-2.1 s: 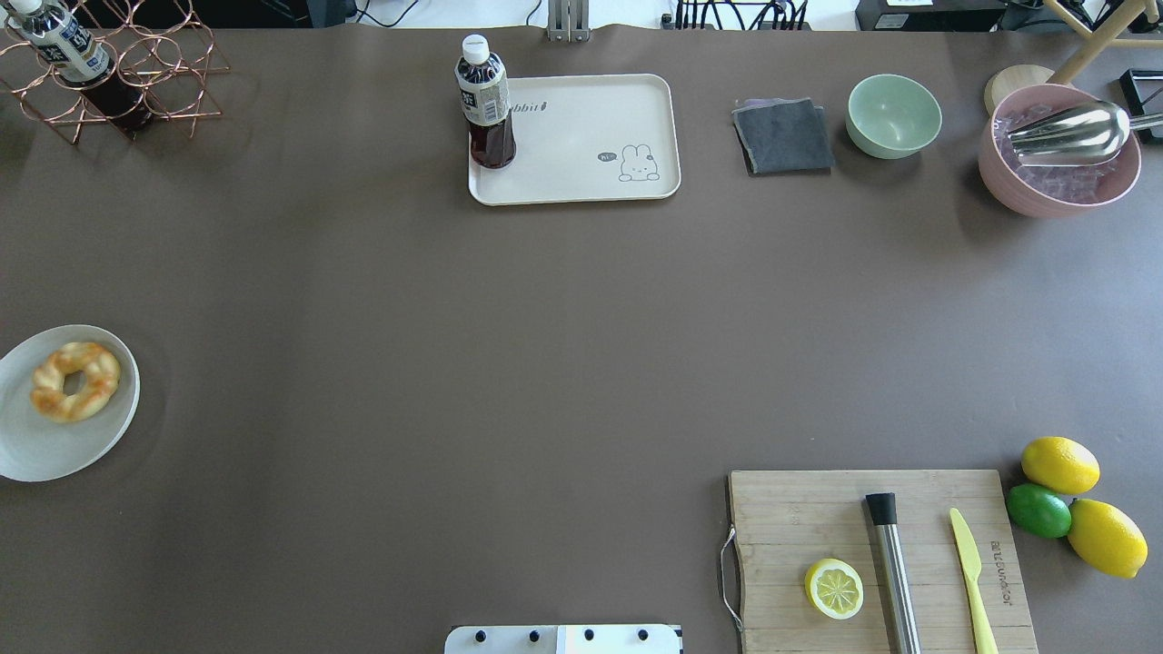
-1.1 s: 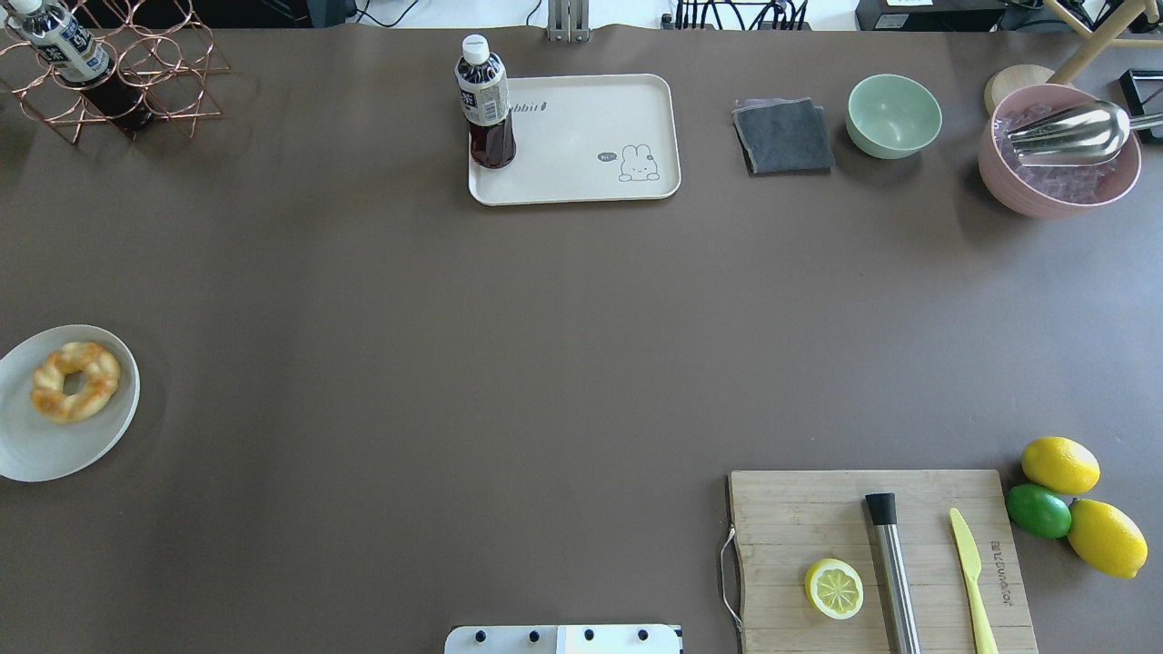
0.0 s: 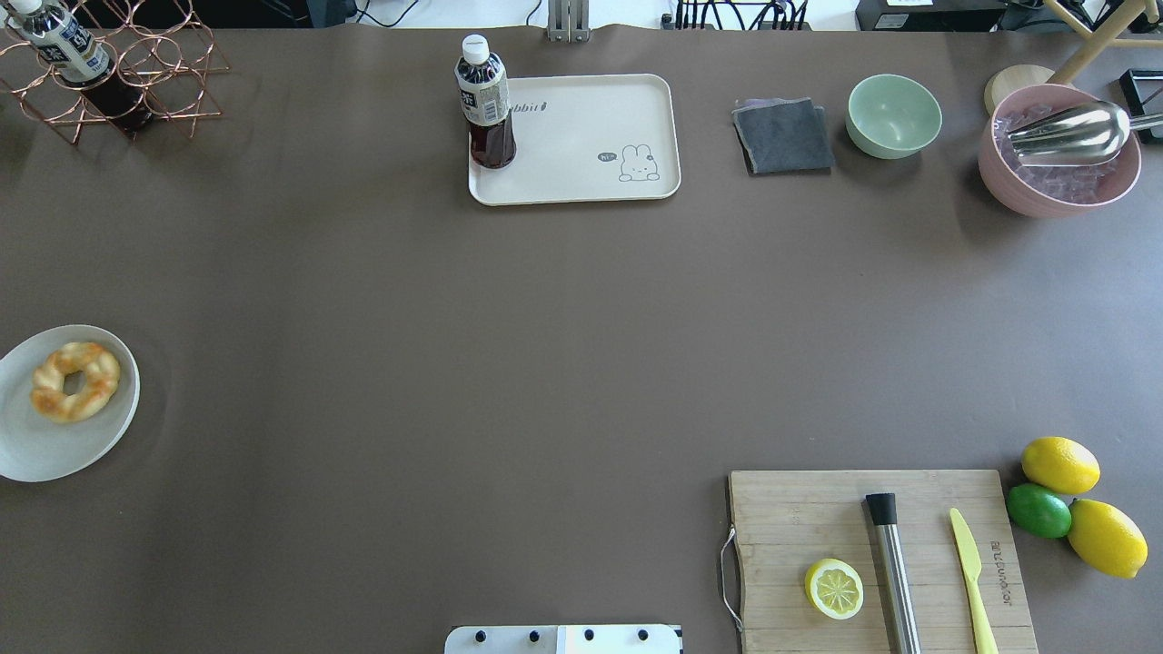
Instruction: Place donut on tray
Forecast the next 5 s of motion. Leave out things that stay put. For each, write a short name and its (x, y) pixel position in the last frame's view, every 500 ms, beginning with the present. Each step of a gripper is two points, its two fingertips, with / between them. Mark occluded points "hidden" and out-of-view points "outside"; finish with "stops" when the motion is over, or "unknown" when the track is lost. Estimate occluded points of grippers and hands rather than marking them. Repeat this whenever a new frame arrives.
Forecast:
glazed donut: (75, 380) (75, 380) (75, 380) (75, 380) (75, 380) (75, 380) (75, 380) (75, 380) (75, 380) (75, 380) (94, 364)
round white plate: (58, 403) (58, 403) (58, 403) (58, 403) (58, 403) (58, 403) (58, 403) (58, 403) (58, 403) (58, 403) (78, 386)
robot's left gripper: outside outside outside outside outside outside outside outside outside outside/(15, 378) outside/(11, 377)

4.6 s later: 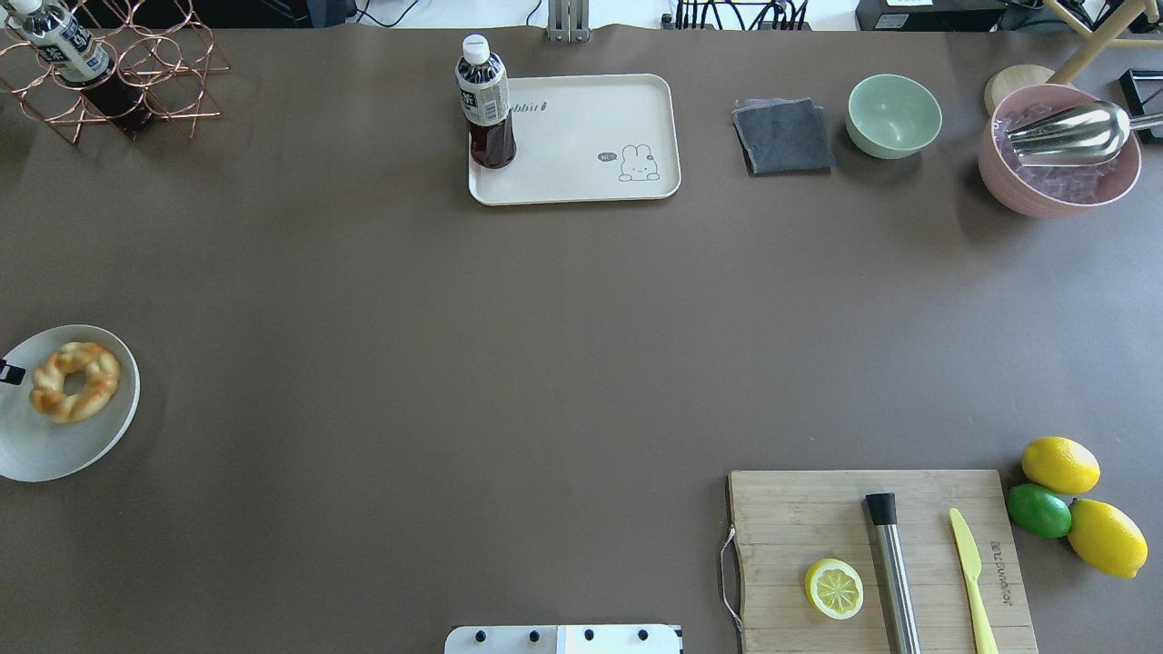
glazed donut: (75, 380) (101, 358) (128, 336) (162, 311) (279, 257) (396, 223) (514, 263) (540, 270) (556, 272) stops
round white plate: (58, 403) (86, 380) (114, 356) (151, 330) (277, 276) (403, 244) (528, 285) (555, 291) (570, 292) stops
robot's left gripper: outside/(17, 378) (4, 376)/(6, 376) (29, 375)/(30, 375) (79, 327)/(80, 327) (200, 240)/(202, 240) (326, 246)/(328, 246) (437, 291)/(439, 290) (473, 307)/(475, 307) stops
robot's right gripper: outside outside outside outside outside (1045, 219)/(1104, 228) (965, 226)/(1024, 232) (818, 234)/(881, 246) (707, 272)/(774, 288) (637, 295)/(710, 313) (625, 297)/(682, 311)

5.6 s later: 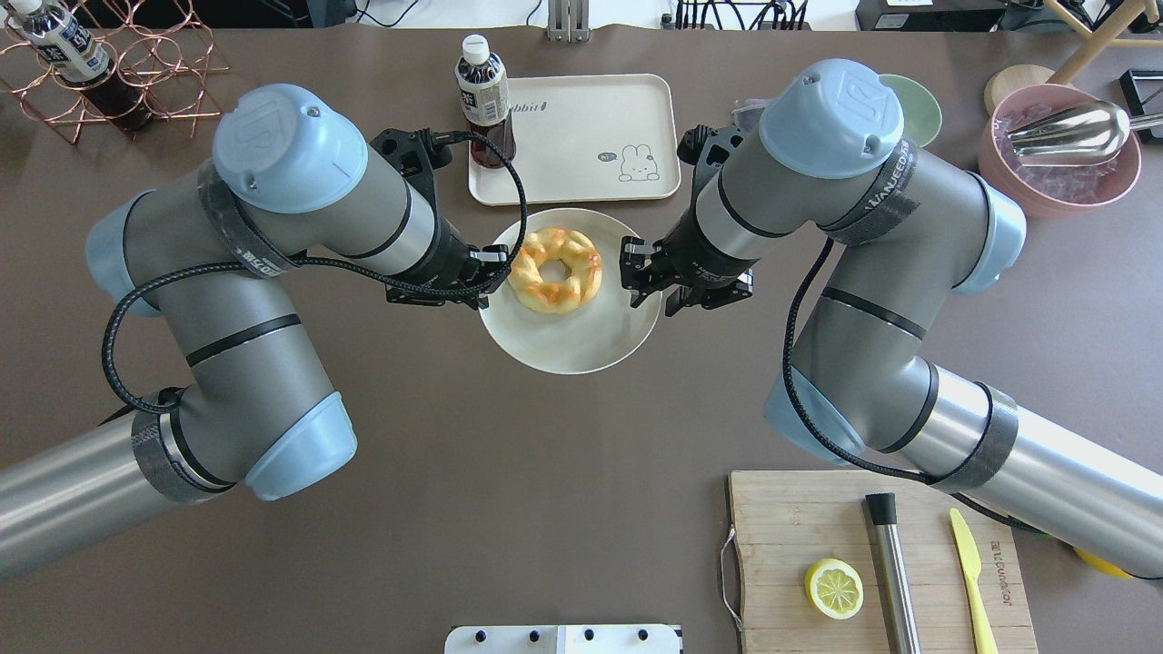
glazed donut: (554, 271) (554, 271) (552, 270) (551, 267) (571, 248) (636, 190) (646, 141) (615, 103) (594, 111) stops
round white plate: (569, 291) (568, 291) (566, 290) (566, 287) (587, 267) (658, 206) (666, 156) (628, 119) (601, 127) stops
robot's left gripper: (480, 301)/(482, 300) (480, 301)/(482, 300) (477, 300)/(486, 298) (442, 302)/(507, 287) (428, 287)/(502, 269) (419, 270)/(492, 254) (411, 258)/(485, 242) (404, 250)/(477, 232) (311, 225)/(385, 213) (92, 191)/(171, 194) outside/(43, 188)
robot's right gripper: (633, 300)/(666, 308) (646, 302)/(653, 304) (647, 302)/(649, 302) (653, 292)/(656, 293) (671, 292)/(674, 293) (734, 217)/(736, 218) (729, 163)/(731, 164) (668, 141)/(670, 143) (654, 165)/(656, 166) stops

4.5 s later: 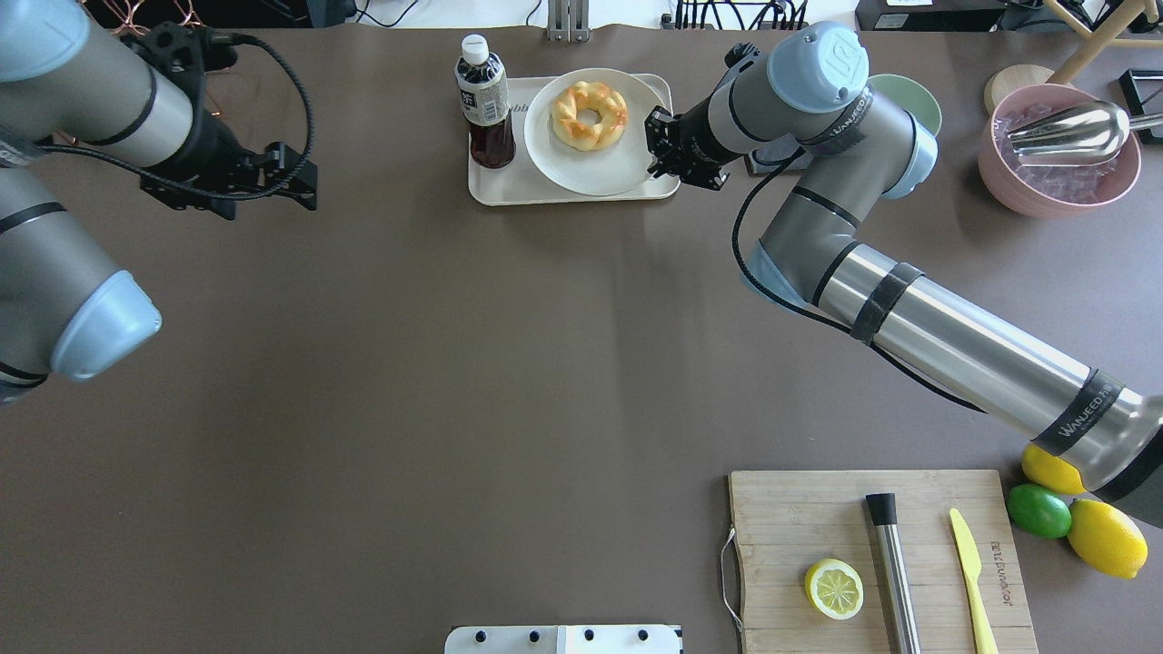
pink bowl of ice: (1059, 151) (1059, 151) (1059, 151) (1059, 151) (1059, 151) (1059, 151) (1081, 146) stops
robot's left gripper: (90, 191)/(168, 194) outside/(43, 187) outside/(22, 181) outside/(17, 176) outside outside outside outside outside outside outside
robot's right gripper: (646, 169)/(648, 171) (646, 162)/(648, 163) (646, 155)/(648, 157) (636, 123)/(664, 151) (730, 129)/(778, 167) (958, 163)/(1015, 188) (1036, 182)/(1103, 208) (1128, 265)/outside outside outside outside

